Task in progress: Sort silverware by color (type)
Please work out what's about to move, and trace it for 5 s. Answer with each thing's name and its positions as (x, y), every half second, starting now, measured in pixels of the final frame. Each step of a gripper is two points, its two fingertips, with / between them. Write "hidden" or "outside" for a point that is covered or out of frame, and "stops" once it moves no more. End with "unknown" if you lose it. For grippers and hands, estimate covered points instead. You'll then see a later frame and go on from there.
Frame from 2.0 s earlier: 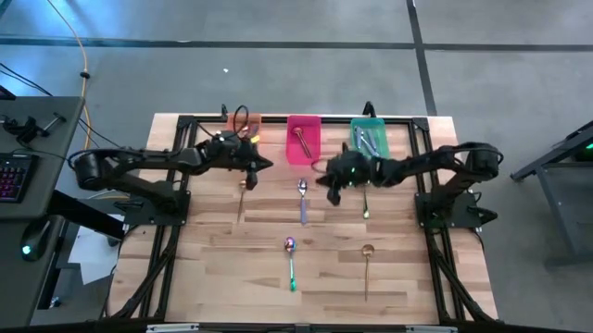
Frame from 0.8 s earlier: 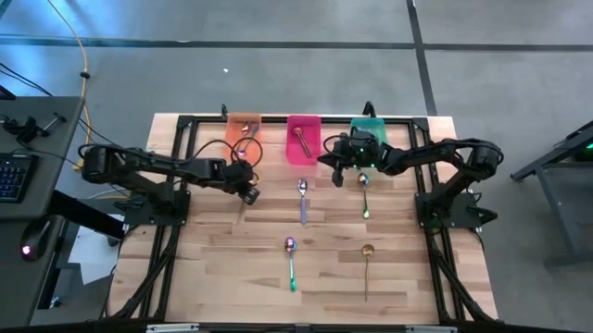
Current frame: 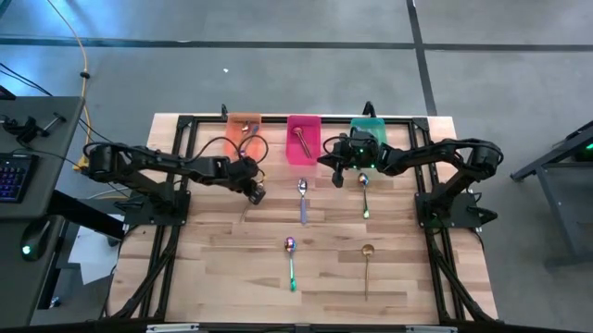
gold spoon: (251, 200) (251, 200) (250, 201) (257, 188) (276, 153) (294, 131) (302, 132) (301, 135) (305, 141) stops
robot's left gripper: (257, 188)/(257, 188) (266, 177)/(266, 177) (252, 189)/(256, 193) (257, 190)/(258, 191) (282, 157)/(282, 157) (303, 118)/(303, 118) (307, 119)/(308, 119) (305, 124)/(306, 124) (306, 124)/(307, 125) (304, 141)/(304, 141) (289, 148)/(289, 148)
robot's right gripper: (317, 160)/(317, 160) (317, 160)/(317, 160) (317, 160)/(317, 160) (317, 160)/(317, 160) (317, 160)/(317, 160) (317, 159)/(317, 159) (317, 159)/(317, 159) (317, 159)/(317, 159) (317, 159)/(317, 159) (319, 158)/(319, 158) (335, 174)/(336, 174)

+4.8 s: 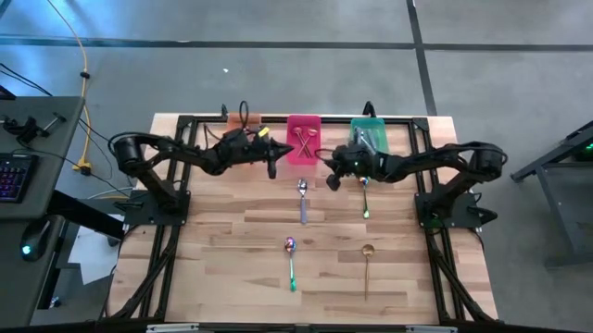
iridescent spoon: (364, 195) (364, 195) (364, 195) (346, 195) (339, 195) (338, 195) (334, 192) (327, 188) (313, 175) (297, 159) (296, 157)
robot's left gripper: (294, 147)/(294, 147) (288, 149)/(288, 149) (289, 153)/(289, 153) (290, 155)/(290, 156) (290, 161)/(290, 161) (291, 164)/(291, 166) (290, 165)/(290, 167) (290, 168)/(290, 170) (292, 175)/(292, 182) (304, 161)/(303, 171) (306, 160)/(306, 164)
robot's right gripper: (324, 162)/(324, 162) (357, 192)/(363, 190) (360, 187)/(366, 186) (346, 183)/(346, 182) (326, 176)/(326, 176) (331, 188)/(336, 186) (335, 190)/(337, 189) (322, 186)/(322, 186) (305, 165)/(305, 165) (296, 152)/(296, 152) (295, 153)/(295, 153)

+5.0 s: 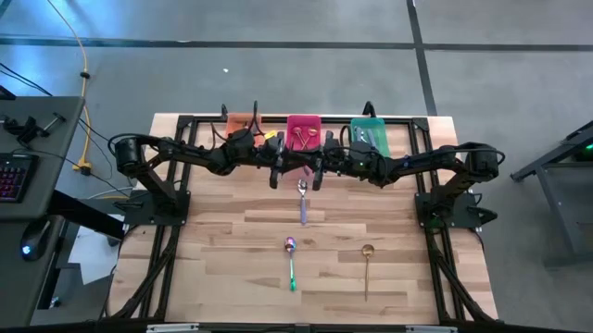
iridescent spoon: (296, 157) (284, 144) (268, 142) (253, 140) (242, 139) stops
robot's left gripper: (306, 160)/(306, 164) (301, 151)/(301, 151) (256, 134)/(256, 134) (242, 137)/(242, 137) (240, 132)/(243, 133) (258, 131)/(259, 131) (265, 144)/(265, 144) (268, 149)/(268, 149) stops
robot's right gripper: (295, 153)/(295, 153) (295, 154)/(296, 151) (298, 154)/(299, 152) (299, 154)/(299, 153) (299, 154)/(299, 154) (299, 156)/(299, 156) (300, 160)/(300, 160) (303, 165)/(303, 165) (310, 179)/(310, 179) (323, 188)/(324, 188) (327, 196)/(331, 194)

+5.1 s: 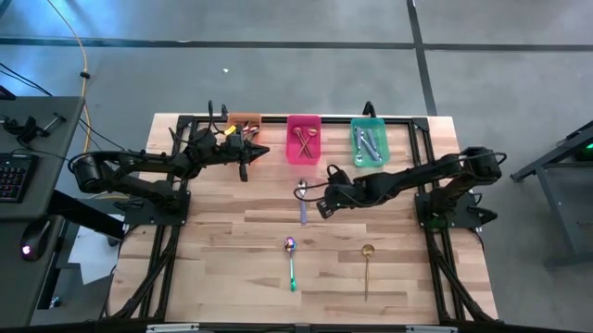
gold spoon: (367, 270) (367, 270) (367, 270) (366, 270) (364, 268) (362, 267) (360, 266) (361, 266) (354, 259) (324, 220) (298, 167)
robot's right gripper: (326, 198)/(332, 195) (337, 208)/(343, 205) (349, 236)/(356, 235) (369, 269)/(377, 270) (365, 267)/(373, 267) (361, 265)/(369, 265) (359, 259)/(367, 260) (361, 257)/(369, 258) (359, 254)/(359, 254) (331, 219)/(332, 219) (298, 149)/(298, 149)

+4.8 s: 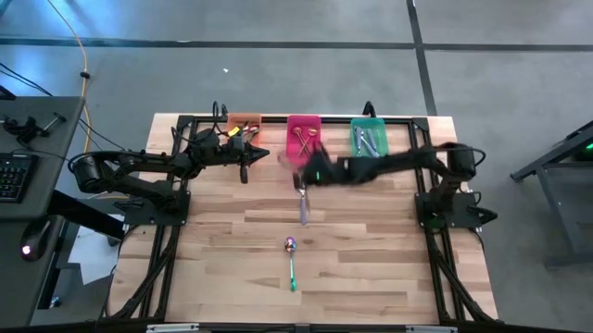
gold spoon: (296, 178) (301, 152) (303, 139) stops
silver spoon with lavender handle: (303, 201) (303, 201) (303, 201) (303, 201) (303, 201) (303, 201) (305, 200) (309, 195) (320, 187) (325, 184) (325, 184)
robot's right gripper: (304, 179)/(304, 179) (301, 120)/(301, 120) (303, 131)/(303, 131) (299, 131)/(301, 130) (290, 153)/(290, 152) (303, 192)/(306, 191) (302, 196)/(308, 195) (306, 197)/(307, 196) (330, 161)/(330, 161) (326, 166)/(328, 163) (323, 192)/(323, 184)

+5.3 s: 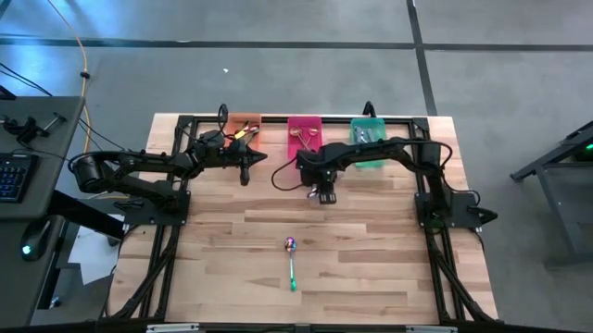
silver spoon with lavender handle: (324, 184) (326, 190) (317, 191) (318, 186) (318, 186) (318, 189) (318, 189) (346, 161) (365, 145) stops
robot's right gripper: (321, 191)/(321, 186) (320, 193)/(320, 192) (314, 189)/(314, 189) (320, 178)/(320, 178) (314, 188)/(318, 182) (316, 188)/(317, 186) (316, 189)/(316, 189) (334, 163)/(334, 163) (363, 134)/(363, 134) (364, 144)/(364, 144) (357, 135)/(361, 133)

